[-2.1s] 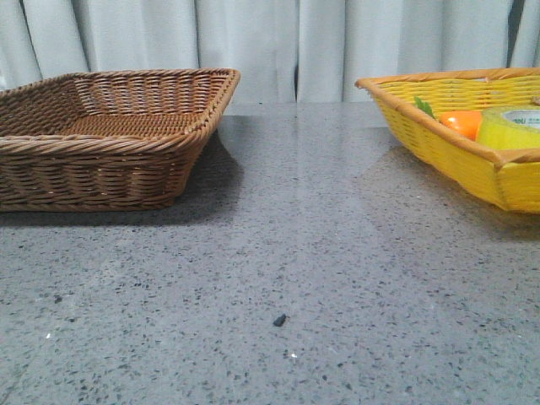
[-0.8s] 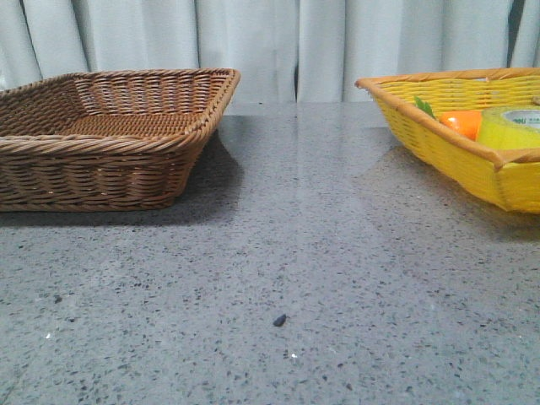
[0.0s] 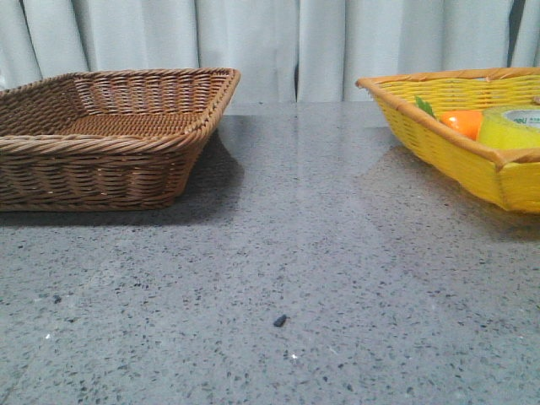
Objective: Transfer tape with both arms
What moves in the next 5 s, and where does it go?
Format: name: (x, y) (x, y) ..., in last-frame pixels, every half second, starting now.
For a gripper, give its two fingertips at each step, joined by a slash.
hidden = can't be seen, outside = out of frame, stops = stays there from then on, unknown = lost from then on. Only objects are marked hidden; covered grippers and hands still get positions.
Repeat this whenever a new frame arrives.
yellow tape roll: (537, 145) (537, 145) (537, 145) (537, 145) (537, 145) (537, 146) (536, 128) (524, 23) (438, 57) (370, 128) (329, 170)
robot's right gripper: outside outside outside outside (535, 95)/outside (502, 180)/outside (514, 183)/(528, 181) (484, 55)/(496, 54) (320, 80)/(332, 79) (300, 191)/(311, 188) (292, 174)/(320, 166)

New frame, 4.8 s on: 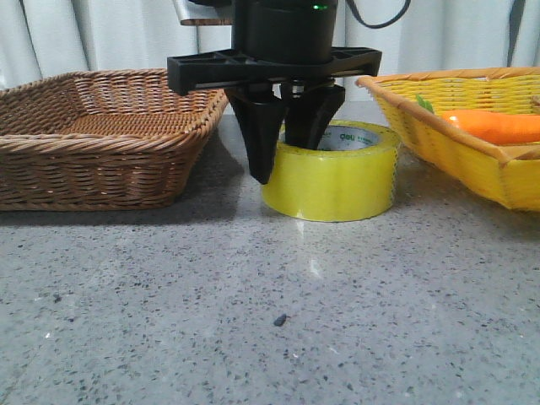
yellow tape roll: (329, 170) (329, 170) (329, 170) (329, 170) (329, 170) (324, 170) (315, 148) (238, 51) (141, 63) (110, 117) (110, 135)
robot's left gripper: outside outside outside (321, 28)/(372, 20) (360, 133)/(407, 144) (368, 197)/(410, 214) (383, 199)/(403, 206) (343, 19)/(360, 21) (191, 95)/(204, 98) (179, 160)/(193, 164) (165, 88)/(191, 93)
robot's right gripper: (294, 196)/(319, 188) (323, 36)/(340, 35) outside stops

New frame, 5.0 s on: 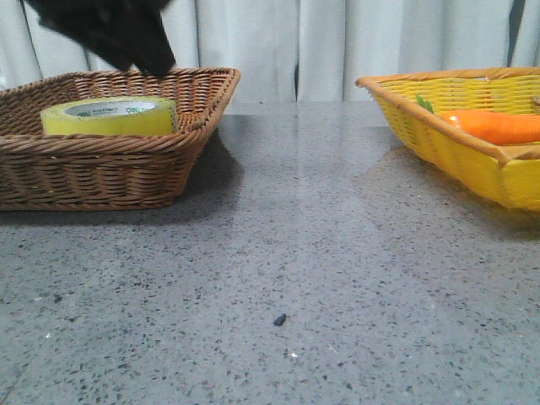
robot's left gripper: (165, 88)/(191, 93) outside outside stops

